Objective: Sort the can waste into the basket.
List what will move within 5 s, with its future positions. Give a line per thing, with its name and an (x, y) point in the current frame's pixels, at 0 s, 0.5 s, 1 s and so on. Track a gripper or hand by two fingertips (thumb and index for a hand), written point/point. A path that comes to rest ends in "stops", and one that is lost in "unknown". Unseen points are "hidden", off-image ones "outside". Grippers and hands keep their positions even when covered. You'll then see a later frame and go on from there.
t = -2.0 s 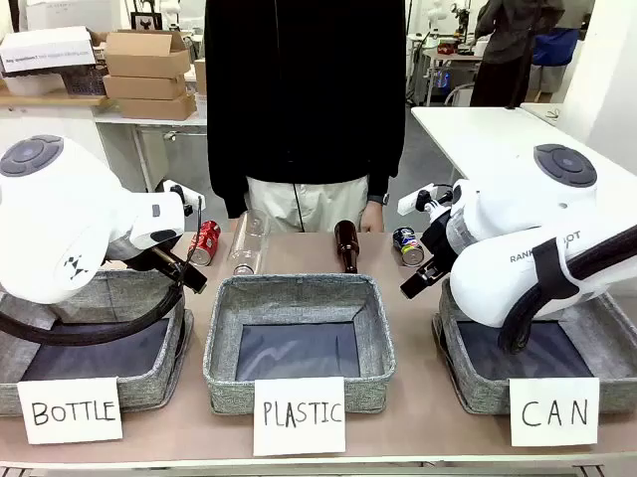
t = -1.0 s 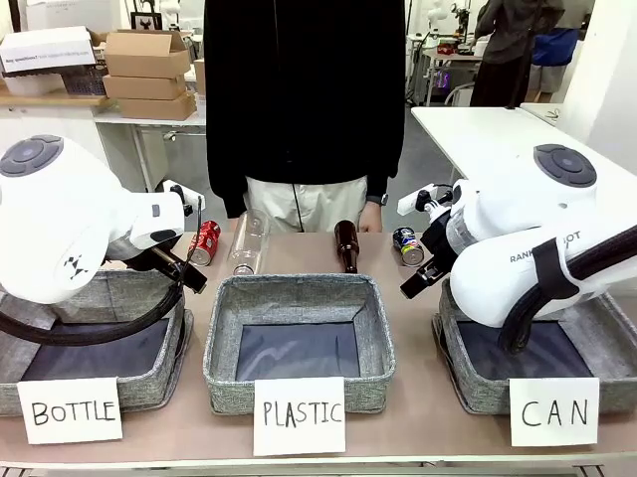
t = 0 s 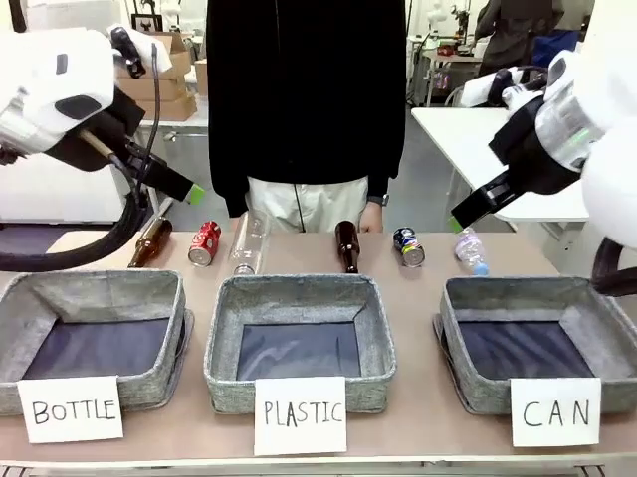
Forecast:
large clear plastic bottle: (250, 243) (250, 243) (250, 243) (270, 193) (286, 147) (285, 115) (287, 161) (296, 323) (292, 343) stops
hand on the left: (246, 236)/(239, 245) (263, 219)/(255, 233) (269, 161)/(269, 175) (270, 148)/(273, 178) (269, 132)/(278, 172) (262, 106)/(289, 133) (289, 126)/(279, 177) (287, 275)/(281, 305) (281, 291)/(270, 317) (265, 270)/(255, 290) (249, 248)/(240, 262)
robot's left gripper: (196, 195)/(158, 168) (182, 209)/(148, 216) (109, 135)/(110, 193) (113, 126)/(120, 188) (108, 127)/(113, 188) stops
robot's right gripper: (499, 200)/(455, 223) (458, 222)/(424, 208) (448, 189)/(445, 127) (447, 195)/(442, 134) (451, 197)/(446, 135) (452, 219)/(416, 195) (454, 220)/(416, 201) (457, 231)/(418, 225) (430, 242)/(394, 240) (429, 260)/(393, 258) (414, 259)/(403, 259)

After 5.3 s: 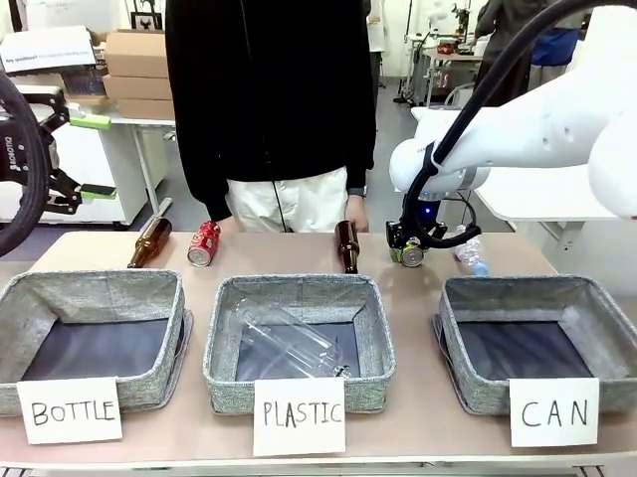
dark blue drink can: (408, 246) (410, 237) (444, 229) (537, 275) (548, 286) (532, 330) (537, 364) (551, 364) stops
brown glass bottle: (347, 245) (347, 245) (345, 245) (301, 137) (287, 51) (267, 28) (237, 52) (161, 204) (100, 330) (103, 338) (105, 344)
hand on the left: (239, 236)/(231, 245) (248, 232)/(240, 244) (252, 231)/(245, 242) (253, 231)/(246, 242) (261, 133)/(271, 157) (264, 57)/(264, 75) (255, 53)/(242, 72) (176, 208)/(152, 216) (136, 307)/(110, 302) (209, 253)/(195, 260) (250, 223)/(243, 237)
hand on the right: (347, 227)/(354, 234) (341, 206)/(349, 213) (330, 228)/(349, 235) (304, 141)/(304, 158) (294, 49)/(286, 71) (307, 113)/(307, 133) (338, 202)/(345, 214) (358, 229)/(365, 234) (356, 228)/(362, 232) (352, 229)/(358, 234) (349, 229)/(356, 235)
robot's right gripper: (410, 260)/(406, 260) (416, 259)/(400, 258) (441, 240)/(422, 238) (564, 305)/(547, 299) (573, 304)/(537, 290) (571, 299)/(535, 285) (532, 259)/(506, 234) (509, 180)/(518, 126) (508, 202)/(506, 156) stops

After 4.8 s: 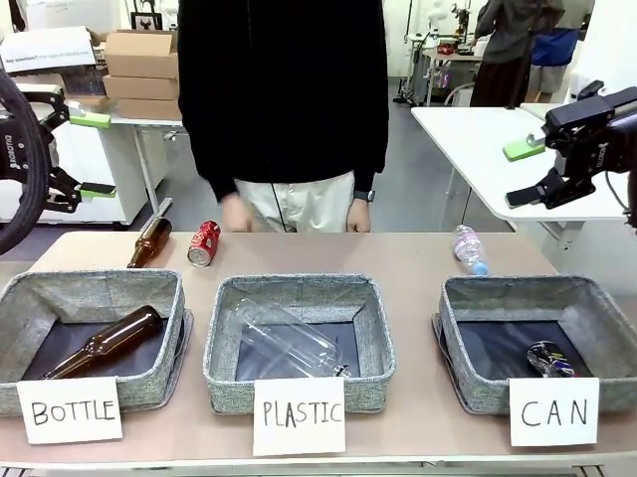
small water bottle with blue cap: (470, 250) (470, 250) (470, 250) (470, 250) (470, 250) (467, 250) (368, 119) (334, 56) (347, 262) (344, 332) (342, 335)
red soda can: (204, 243) (204, 243) (204, 243) (204, 243) (204, 243) (204, 243) (204, 243) (204, 242) (198, 226) (164, 199) (98, 209)
hand on the left: (253, 221)/(246, 236) (247, 226)/(239, 239) (241, 232)/(232, 242) (250, 232)/(241, 242) (258, 232)/(249, 242) (258, 232)/(249, 242) (257, 232)/(248, 242) (254, 232)/(246, 242) (248, 230)/(240, 240) stops
hand on the right: (349, 230)/(356, 236) (349, 229)/(356, 235) (348, 229)/(355, 235) (351, 229)/(358, 235) (401, 202)/(408, 210) (451, 249)/(482, 246) (349, 118)/(359, 134) (315, 62)/(332, 76) (324, 250)/(355, 258) (334, 254)/(363, 274) (346, 223)/(359, 236)
robot's left gripper: (110, 127)/(114, 188) (154, 144)/(134, 184) (197, 180)/(163, 194) (203, 193)/(169, 206) (222, 215)/(188, 222) (227, 237)/(194, 241) (216, 241)/(206, 242) (218, 242)/(203, 244) (208, 232)/(205, 232) (197, 208)/(193, 209) (129, 210)/(124, 213)

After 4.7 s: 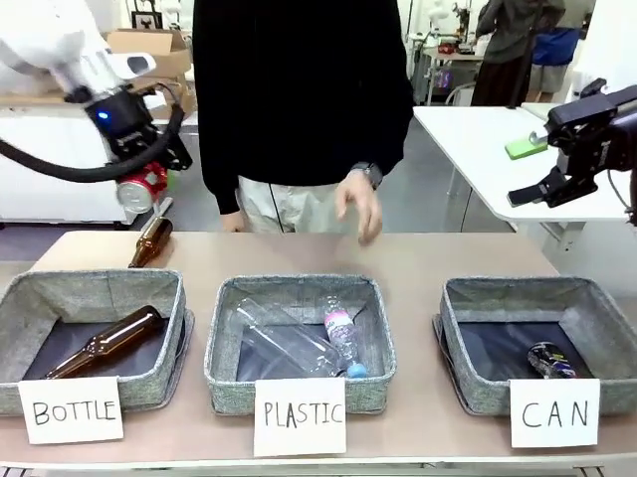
red soda can: (143, 187) (68, 225) (125, 211) (317, 238) (475, 261) (500, 272) (519, 284) (517, 303) (516, 322) stops
brown glass bottle: (149, 244) (149, 244) (149, 244) (149, 244) (149, 244) (150, 244) (163, 226) (224, 132) (286, 38) stops
hand on the left: (244, 230)/(237, 241) (245, 234)/(237, 243) (242, 233)/(234, 243) (245, 233)/(237, 243) (240, 234)/(230, 243) (201, 238)/(178, 241) (180, 223)/(150, 222) (227, 125)/(220, 136) (275, 28)/(291, 50) stops
hand on the right: (340, 217)/(362, 241) (350, 228)/(357, 233) (349, 229)/(356, 234) (348, 230)/(355, 235) (347, 231)/(354, 236) outside outside outside outside outside (351, 232)/(359, 241)
robot's left gripper: (170, 196)/(166, 198) (122, 221)/(118, 224) (163, 212)/(159, 215) (411, 221)/(406, 221) (508, 248)/(503, 248) (527, 246)/(522, 245) (575, 275)/(542, 262) (579, 271)/(534, 253) (577, 262)/(529, 245) (464, 215)/(421, 219) (242, 102)/(213, 148)
robot's right gripper: (509, 200)/(507, 153) (509, 200)/(507, 153) (556, 190)/(552, 146) outside outside outside outside outside outside outside outside

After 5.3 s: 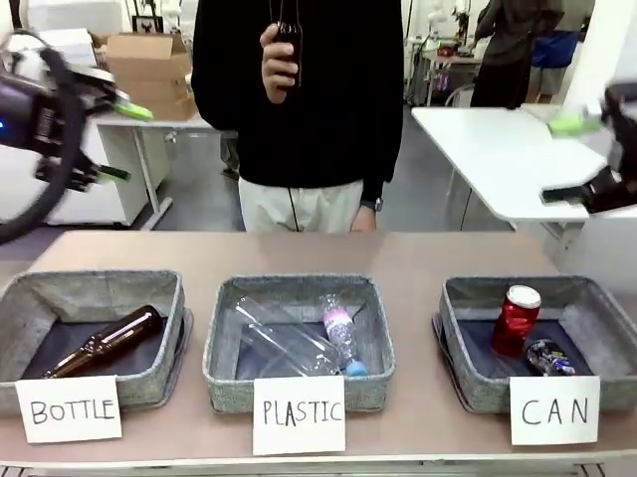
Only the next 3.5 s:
brown glass bottle: (105, 344) (105, 344) (105, 344) (110, 346) (118, 349) stops
brown glass bottle: (288, 36) (273, 42) (93, 258) (64, 338) (71, 349) stops
hand on the left: (276, 27)/(293, 49) (259, 31)/(276, 54) (108, 242)/(72, 246) (64, 310)/(24, 320) (170, 246)/(150, 256) (242, 213)/(234, 222) (238, 227)/(230, 237) (236, 236)/(228, 245)
robot's left gripper: (145, 117)/(129, 173) (69, 78)/(86, 145) (86, 88)/(96, 153) stops
robot's right gripper: (540, 195)/(546, 126) (504, 179)/(505, 100) stops

